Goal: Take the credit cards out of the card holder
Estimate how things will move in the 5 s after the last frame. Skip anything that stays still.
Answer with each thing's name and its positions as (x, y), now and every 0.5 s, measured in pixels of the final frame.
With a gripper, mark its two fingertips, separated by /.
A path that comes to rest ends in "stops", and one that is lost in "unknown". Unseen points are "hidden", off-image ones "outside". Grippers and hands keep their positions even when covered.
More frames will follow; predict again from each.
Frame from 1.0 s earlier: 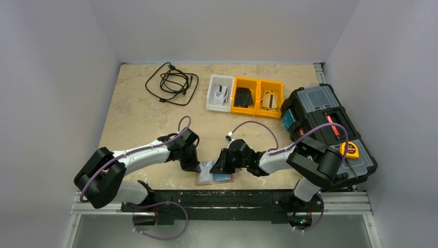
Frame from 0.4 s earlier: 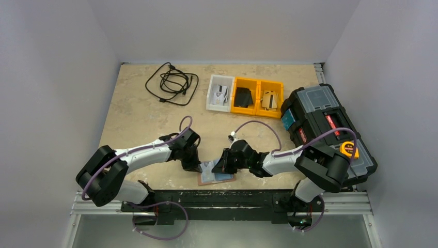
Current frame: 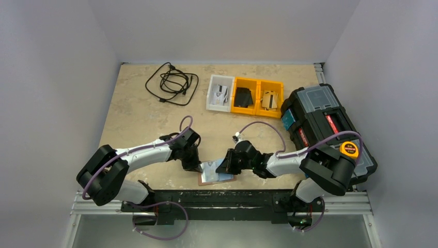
silver credit card: (211, 169) (211, 169) (211, 169) (214, 169) (217, 169) (219, 169) (220, 169) (228, 164) (225, 136) (222, 103) (220, 94)
robot's left gripper: (200, 170)/(201, 170) (200, 170)/(201, 170) (200, 170)/(201, 170) (200, 170)/(201, 170) (200, 170)/(201, 170) (200, 170)/(201, 170) (200, 170)/(201, 170) (200, 169)/(200, 169) (185, 157)/(203, 154) (176, 163)/(194, 160) (174, 165)/(192, 162)
robot's right gripper: (216, 171)/(217, 171) (213, 171)/(215, 171) (215, 171)/(217, 172) (219, 170)/(219, 170) (223, 168)/(224, 169) (218, 168)/(220, 169) (221, 167)/(222, 167) (231, 163)/(232, 163) (227, 127)/(228, 128) (226, 89)/(227, 89) (222, 92)/(225, 93)

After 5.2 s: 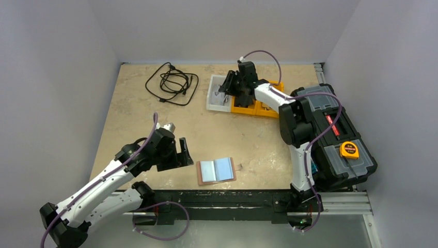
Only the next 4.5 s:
robot's left gripper: (175, 166)/(192, 162) (181, 170)/(196, 167) (191, 173)/(205, 169) (195, 174)/(209, 170) (198, 174)/(211, 169) (202, 167)/(215, 162) (214, 171)/(228, 166) (215, 172)/(231, 164) (211, 162)/(229, 156) (198, 154)/(217, 150)
robot's right gripper: (220, 90)/(226, 93) (224, 106)/(235, 108) (230, 155)/(242, 154) (236, 163)/(241, 162) (239, 166)/(240, 166) (236, 169)/(237, 169) (231, 168)/(232, 168) (230, 166)/(233, 166) (226, 164)/(235, 164) (224, 155)/(239, 156)

